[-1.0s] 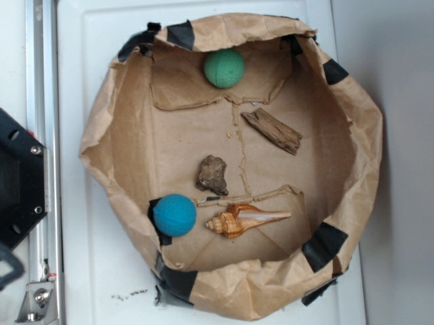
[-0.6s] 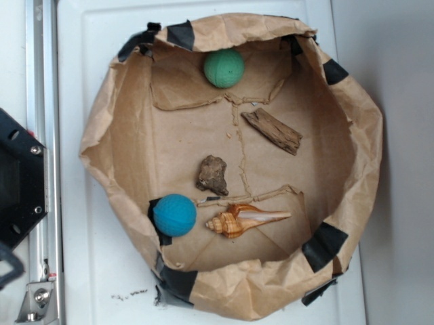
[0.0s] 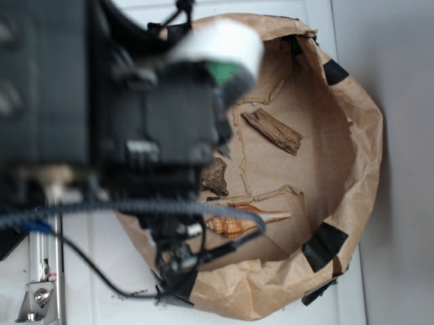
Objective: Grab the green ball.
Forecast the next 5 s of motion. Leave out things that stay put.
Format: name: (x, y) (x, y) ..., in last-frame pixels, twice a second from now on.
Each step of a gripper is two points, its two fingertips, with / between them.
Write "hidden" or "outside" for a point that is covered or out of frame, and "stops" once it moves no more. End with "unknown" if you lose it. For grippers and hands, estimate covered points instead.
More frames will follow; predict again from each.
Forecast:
black robot gripper: (175, 91)/(184, 193) (168, 128)/(232, 208) (192, 109)/(254, 182) (216, 90)/(277, 156) (223, 83)/(282, 146) (227, 79)/(283, 140) (229, 75)/(282, 132) (225, 72)/(276, 121) (207, 69)/(259, 108) (203, 58)/(255, 93) (201, 53)/(252, 85)

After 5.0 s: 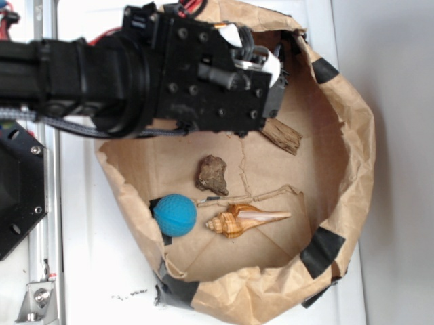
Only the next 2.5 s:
green ball: hidden hidden hidden hidden (242, 113) (214, 115)
black robot gripper: (201, 53)/(252, 85) (202, 55)/(249, 83) (207, 58)/(242, 79) (224, 84)/(262, 108) (227, 98)/(258, 129) (208, 92)/(220, 138)

